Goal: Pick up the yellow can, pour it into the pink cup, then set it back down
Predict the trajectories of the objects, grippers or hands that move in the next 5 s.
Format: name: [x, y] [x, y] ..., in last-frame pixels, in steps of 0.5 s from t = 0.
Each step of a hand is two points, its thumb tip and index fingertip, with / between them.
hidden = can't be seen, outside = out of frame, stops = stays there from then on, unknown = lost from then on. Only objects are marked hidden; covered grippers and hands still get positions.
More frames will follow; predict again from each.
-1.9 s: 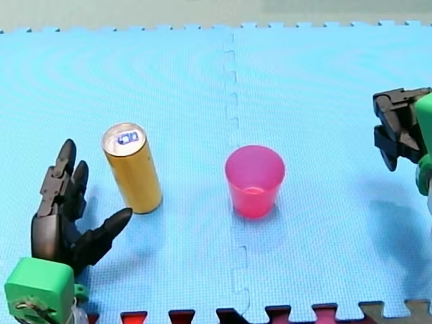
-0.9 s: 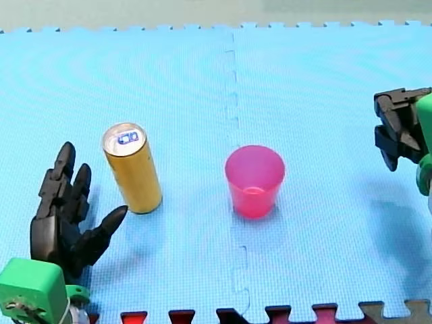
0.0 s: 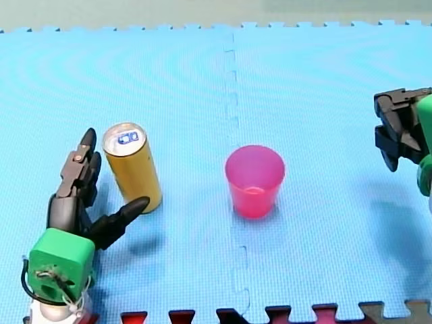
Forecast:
left robot hand: [148, 200]/[91, 130] [163, 187]/[109, 113] [163, 182]/[109, 108] [161, 169]/[112, 99] [156, 173]/[100, 105] [154, 176]/[99, 109] [151, 164]/[92, 107] [152, 158]/[91, 106] [156, 158]/[94, 105] [160, 163]/[100, 104] [160, 168]/[104, 107]
right robot hand: [403, 136]/[396, 140] [404, 136]/[398, 141] [406, 136]/[400, 141] [407, 134]/[401, 139] [410, 130]/[404, 135] [409, 128]/[403, 133] stops

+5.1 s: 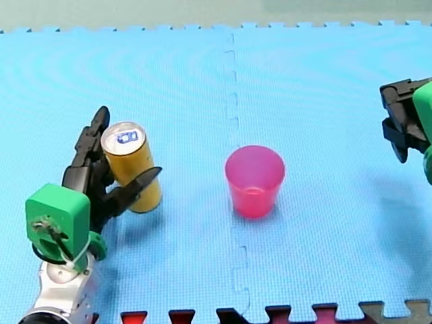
left robot hand: [160, 169]/[105, 107] [158, 170]/[109, 112] [154, 171]/[109, 118] [155, 175]/[111, 120] [157, 181]/[115, 122] [155, 179]/[115, 122] [154, 178]/[115, 122] [155, 174]/[116, 121] [156, 174]/[117, 123] [156, 169]/[121, 123] [147, 156]/[115, 127]
right robot hand: [409, 126]/[403, 131] [410, 126]/[404, 130] [410, 126]/[404, 130] [410, 126]/[404, 130] [408, 127]/[402, 132] [408, 128]/[402, 132] [409, 128]/[403, 133] [407, 129]/[401, 134] [405, 133]/[399, 137] stops

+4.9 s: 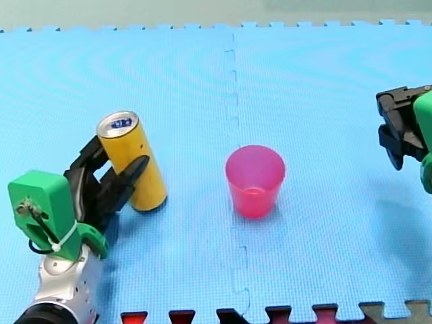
yellow can: [132, 162] [130, 157] [121, 155] [122, 120] [125, 114] [155, 113] [170, 115] [179, 124] [180, 119] [179, 112] [181, 98]
left robot hand: [147, 157]/[115, 128] [145, 148]/[113, 126] [138, 145]/[105, 122] [142, 117]/[107, 83] [147, 114]/[113, 76] [178, 116]/[146, 71] [193, 121]/[164, 71] [203, 135]/[178, 80] [205, 140]/[188, 78] [204, 137]/[190, 72] [206, 126]/[194, 56]
right robot hand: [405, 134]/[398, 139] [405, 134]/[398, 139] [402, 134]/[396, 139] [394, 136]/[388, 141] [390, 137]/[384, 142] [386, 138]/[380, 143] [385, 138]/[379, 144] [382, 139]/[377, 144] [381, 139]/[375, 144] [379, 138]/[373, 143] [378, 135]/[372, 140]

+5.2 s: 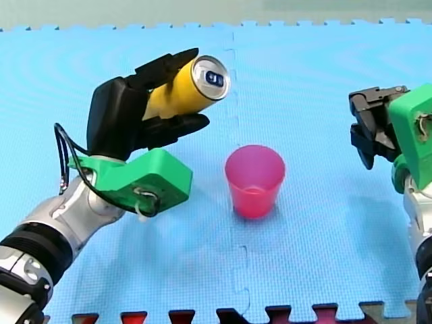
yellow can: [182, 92] [190, 103] [191, 118] [187, 120] [186, 118] [187, 109] [183, 107] [176, 113] [176, 129] [160, 136] [144, 147]
left robot hand: [207, 121]/[197, 50] [209, 133]/[209, 65] [203, 148]/[214, 84] [197, 149]/[215, 88] [196, 148]/[213, 87] [200, 139]/[207, 74] [205, 133]/[195, 65] [203, 135]/[183, 69] [200, 142]/[174, 84] [180, 141]/[145, 99] [162, 150]/[126, 115]
right robot hand: [377, 134]/[371, 139] [378, 136]/[372, 141] [377, 140]/[371, 145] [376, 144]/[371, 149] [377, 145]/[371, 150] [379, 146]/[373, 151] [382, 145]/[376, 150] [386, 144]/[380, 149] [388, 145]/[382, 150] [392, 145]/[386, 150] [398, 142]/[392, 147]

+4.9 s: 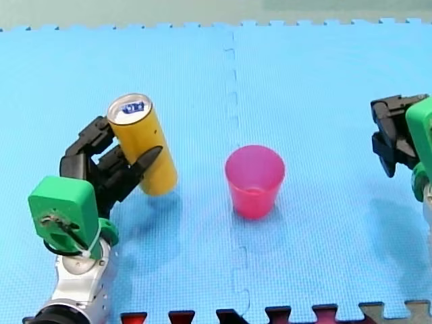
yellow can: [143, 145] [148, 161] [152, 165] [153, 163] [153, 163] [157, 170] [161, 176] [156, 173] [150, 175] stops
left robot hand: [161, 148]/[124, 113] [168, 166]/[136, 123] [173, 171]/[141, 128] [172, 167]/[138, 126] [172, 168]/[137, 127] [178, 177]/[145, 132] [183, 185]/[152, 134] [175, 178]/[142, 132] [168, 179]/[122, 126] [171, 183]/[124, 123] [163, 185]/[118, 120]
right robot hand: [398, 142]/[392, 147] [398, 141]/[392, 146] [400, 139]/[394, 144] [402, 137]/[396, 142] [404, 136]/[398, 141] [405, 136]/[399, 141] [407, 136]/[401, 141] [408, 136]/[402, 140] [408, 136]/[402, 140] [406, 136]/[399, 140] [404, 134]/[398, 138]

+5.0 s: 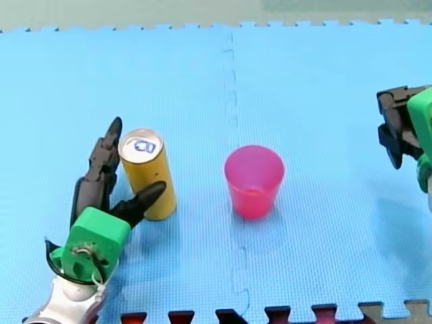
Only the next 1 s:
left robot hand: [164, 184]/[119, 119] [150, 201]/[106, 132] [153, 213]/[105, 138]

